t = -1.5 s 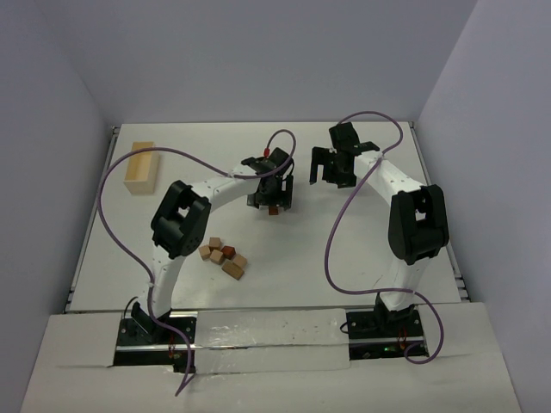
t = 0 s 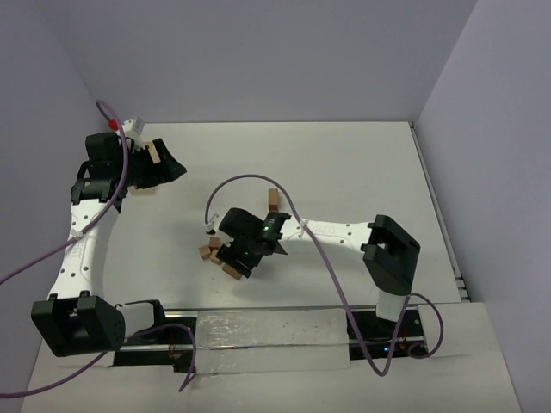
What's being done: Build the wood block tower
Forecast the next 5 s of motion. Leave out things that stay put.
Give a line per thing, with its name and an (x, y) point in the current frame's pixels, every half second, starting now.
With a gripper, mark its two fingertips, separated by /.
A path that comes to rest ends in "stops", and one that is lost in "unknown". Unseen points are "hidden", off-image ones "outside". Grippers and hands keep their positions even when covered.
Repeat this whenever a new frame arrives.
tan wood cube: hidden hidden hidden hidden hidden (279, 181) (275, 185) (274, 188) stops
robot's right gripper: (240, 271)/(250, 254) (234, 268)/(246, 250) (237, 265)/(247, 253) (243, 239)/(251, 233) (279, 170)/(289, 170) (276, 185)/(286, 185) (271, 188)/(281, 188) (270, 189)/(279, 189) (269, 192)/(279, 192) (268, 192)/(280, 192) (258, 192)/(285, 192)

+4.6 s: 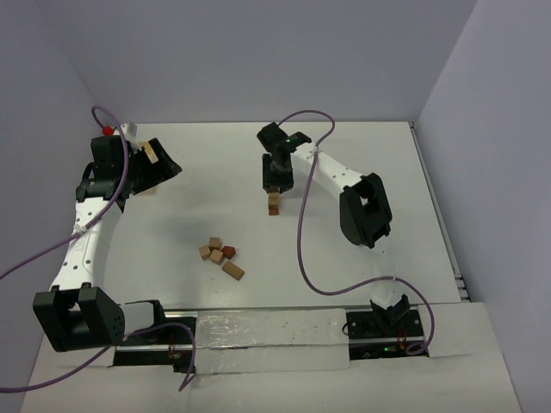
tan wood cube: (217, 256) (217, 256) (217, 256) (217, 256) (217, 256) (218, 258) (219, 259) (218, 259) (216, 259) hidden (272, 201)
robot's right gripper: (267, 192)/(280, 192) (258, 192)/(285, 192) (252, 197)/(274, 188) (217, 254)/(229, 235) (210, 258)/(221, 241) (212, 265)/(223, 248) (211, 266)/(221, 249) (212, 267)/(221, 252) (216, 260)/(222, 252) (265, 192)/(275, 190) (270, 204)/(279, 203)

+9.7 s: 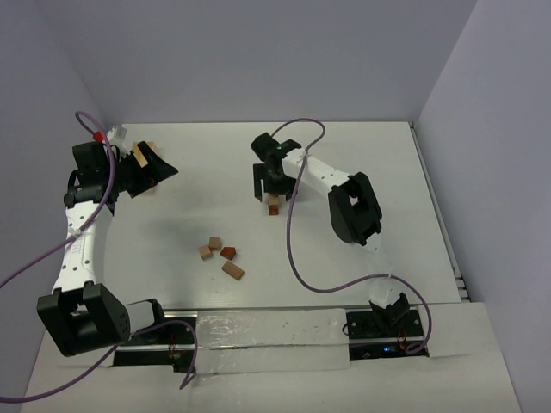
robot's right gripper: (262, 201)/(286, 200) (261, 203)/(284, 202) (263, 206)/(284, 204) (265, 206)/(282, 204) (267, 206)/(280, 205) (267, 207)/(278, 206) (268, 207)/(277, 206) (266, 208)/(277, 207) (266, 209)/(276, 208) (260, 210)/(278, 208) (256, 211)/(282, 208)

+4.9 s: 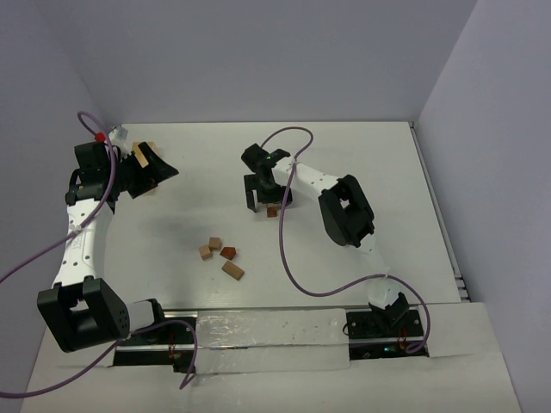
robot's left gripper: (158, 182)/(176, 170) (158, 182)/(176, 170) (158, 182)/(176, 170) (157, 183)/(177, 170) (171, 194)/(194, 195) (191, 232)/(206, 246) (193, 242)/(202, 253) (198, 243)/(205, 254) (205, 249)/(209, 255) (206, 253)/(210, 258) (201, 253)/(206, 258)
robot's right gripper: (256, 211)/(282, 208) (257, 209)/(283, 206) (257, 205)/(283, 201) (255, 186)/(284, 182) (269, 172)/(300, 165) (276, 188)/(304, 176) (276, 189)/(305, 178) (279, 188)/(307, 178) stops

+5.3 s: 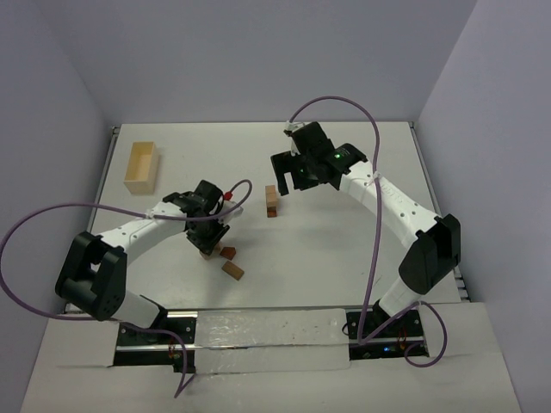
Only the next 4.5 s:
tan wood cube: (207, 253) (213, 249) (220, 245) (218, 239) (216, 233) stops
tan wood cube: (215, 248) hidden hidden hidden hidden hidden hidden (217, 223) stops
robot's left gripper: (205, 248)/(210, 253) (213, 247)/(220, 250) (218, 244)/(225, 246) (216, 237)/(223, 239) (212, 231)/(220, 232) (212, 230)/(220, 230) (203, 229)/(226, 231) (206, 211)/(223, 225) (205, 211)/(207, 237) (214, 211)/(210, 236)

